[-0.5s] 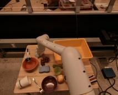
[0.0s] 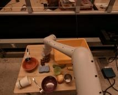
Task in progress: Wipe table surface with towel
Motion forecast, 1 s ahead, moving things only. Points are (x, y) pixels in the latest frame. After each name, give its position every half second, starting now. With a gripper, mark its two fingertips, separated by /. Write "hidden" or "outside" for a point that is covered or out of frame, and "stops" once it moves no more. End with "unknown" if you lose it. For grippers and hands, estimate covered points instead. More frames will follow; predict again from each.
small grey-white towel: (44, 54) (45, 51) (39, 50)
robot's right gripper: (45, 54)/(45, 53) (45, 50)/(44, 49) (39, 49)/(39, 49)

